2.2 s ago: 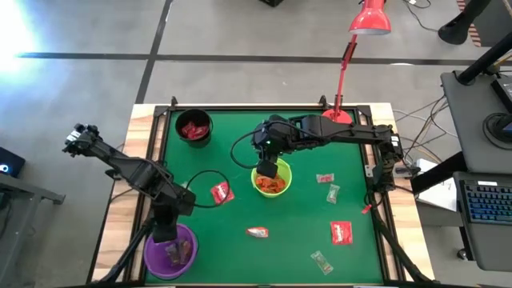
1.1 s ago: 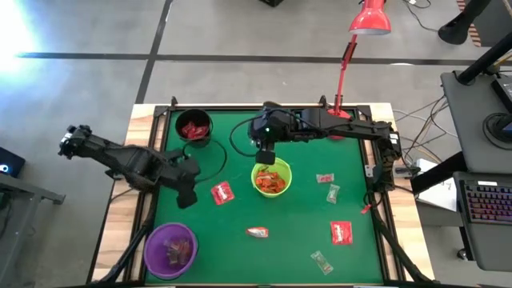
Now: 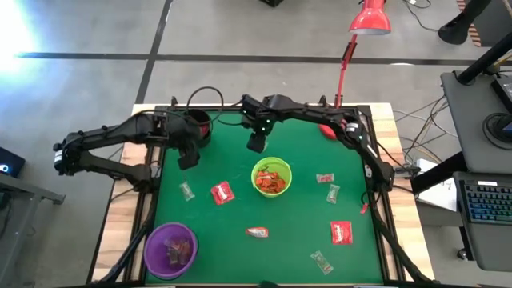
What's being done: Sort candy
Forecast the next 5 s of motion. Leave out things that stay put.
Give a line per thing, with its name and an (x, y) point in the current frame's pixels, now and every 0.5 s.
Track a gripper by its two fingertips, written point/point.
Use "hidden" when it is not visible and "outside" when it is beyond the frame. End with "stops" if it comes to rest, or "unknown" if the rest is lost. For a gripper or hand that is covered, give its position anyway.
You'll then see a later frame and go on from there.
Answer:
clear-wrapped candy: hidden hidden hidden hidden hidden (242, 126) (234, 132) (230, 149) (228, 158) stops
robot's left gripper: (193, 139)/(194, 145) (193, 138)/(195, 143) (193, 138)/(195, 143) (193, 138)/(195, 143) (192, 138)/(194, 144) (191, 148)/(192, 154) (199, 157)/(200, 165) (218, 159)/(218, 166) (225, 158)/(226, 164) (227, 156)/(228, 161) (225, 160)/(225, 162)
robot's right gripper: (255, 141)/(257, 136) (257, 143)/(257, 138) (260, 146)/(261, 141) (261, 145)/(262, 144) (259, 141)/(260, 140) (246, 128)/(246, 128) (236, 139)/(236, 139) (232, 159)/(232, 159) (230, 163)/(230, 163) stops

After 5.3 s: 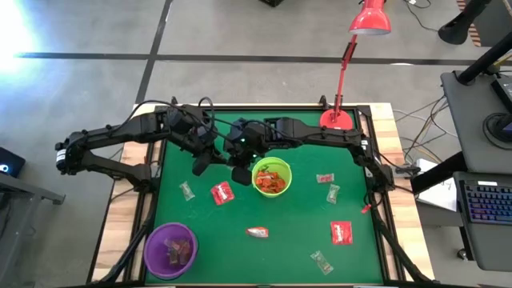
clear-wrapped candy: (227, 158) (216, 178) (199, 203) (174, 234) (170, 251) hidden hidden hidden (173, 241) stops
robot's left gripper: (225, 161)/(225, 162) (216, 168)/(216, 168) (200, 196)/(199, 197) (173, 231)/(173, 231) (166, 247)/(166, 247) (172, 250)/(172, 251) (170, 248)/(170, 252) (187, 225)/(189, 231) (177, 190)/(180, 195) (172, 161)/(177, 165) (171, 152)/(175, 156)
robot's right gripper: (228, 164)/(228, 163) (230, 164)/(231, 156) (242, 165)/(243, 157) (243, 166)/(244, 158) (243, 166)/(244, 159) (243, 169)/(244, 161) (243, 171)/(245, 163) (246, 172)/(246, 164) (238, 172)/(238, 164) (219, 178)/(220, 170) (215, 175)/(216, 168)

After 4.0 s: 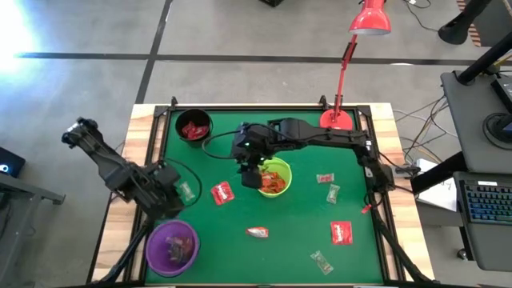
robot's left gripper: (177, 190)/(180, 195) (172, 161)/(177, 165) (171, 152)/(175, 156) (171, 153)/(175, 156) (174, 156)/(178, 159) (179, 159)/(183, 163) (179, 160)/(183, 164) (179, 162)/(182, 166) (179, 162)/(182, 166) stops
robot's right gripper: (238, 172)/(238, 164) (219, 178)/(220, 170) (215, 175)/(216, 168) (219, 186)/(221, 177) (228, 215)/(228, 205) (244, 226)/(244, 216) (250, 233)/(250, 223) (252, 234)/(252, 224) (257, 233)/(258, 224) (256, 230)/(256, 229) (242, 216)/(242, 215)

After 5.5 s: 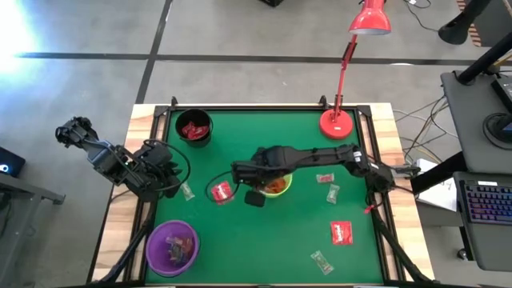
robot's left gripper: (178, 166)/(181, 170) (178, 165)/(181, 170) (174, 161)/(177, 166) stops
robot's right gripper: (254, 180)/(254, 180) (262, 172)/(262, 170) (266, 176)/(270, 171) (270, 187)/(275, 182) (301, 178)/(307, 175) (332, 184)/(338, 183) (331, 187)/(338, 186) (333, 191)/(341, 192) (329, 194)/(336, 195) (332, 194)/(337, 195) (326, 198)/(326, 198)

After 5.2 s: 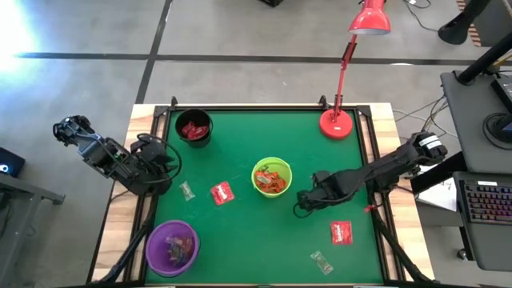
clear-wrapped candy: hidden (305, 198) (280, 197) (266, 202) (254, 207) (251, 208) (251, 208) (250, 208) (250, 208) (247, 209) (227, 221)
robot's left gripper: (175, 160)/(178, 165) (184, 173)/(186, 178) (199, 181)/(201, 186) (223, 195)/(224, 203) (246, 201)/(246, 210) (254, 201)/(253, 211) (254, 207)/(253, 212) (253, 210)/(253, 210) (252, 211)/(252, 211) (252, 212)/(252, 212) (235, 213)/(235, 213)
robot's right gripper: (317, 200)/(317, 200) (306, 206)/(306, 206) (281, 202)/(282, 201) (265, 208)/(265, 207) (253, 214)/(253, 213) (251, 214)/(251, 213) (250, 211)/(250, 211) (250, 211)/(250, 210) (249, 209)/(250, 209) (248, 211)/(248, 206) (252, 220)/(252, 210)

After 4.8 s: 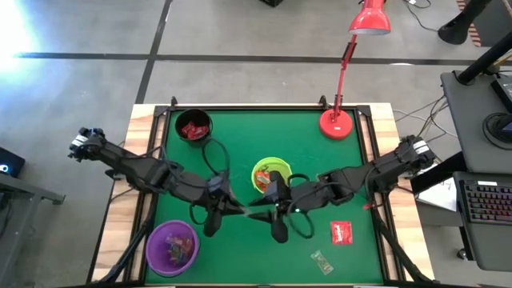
clear-wrapped candy: (244, 210) (207, 233) (187, 245) hidden hidden hidden (178, 249) stops
robot's left gripper: (246, 211)/(246, 212) (214, 231)/(214, 231) (182, 243)/(182, 243) (180, 243)/(180, 243) (179, 241)/(179, 245) (182, 231)/(183, 238) (181, 216)/(181, 223) stops
robot's right gripper: (249, 215)/(249, 206) (257, 221)/(257, 210) (259, 221)/(258, 211) (261, 221)/(260, 211) (268, 219)/(268, 210) (307, 214)/(310, 206) (318, 232)/(324, 226) (320, 253)/(326, 248) (320, 266)/(328, 259) (320, 265)/(326, 260) (320, 262)/(320, 262)

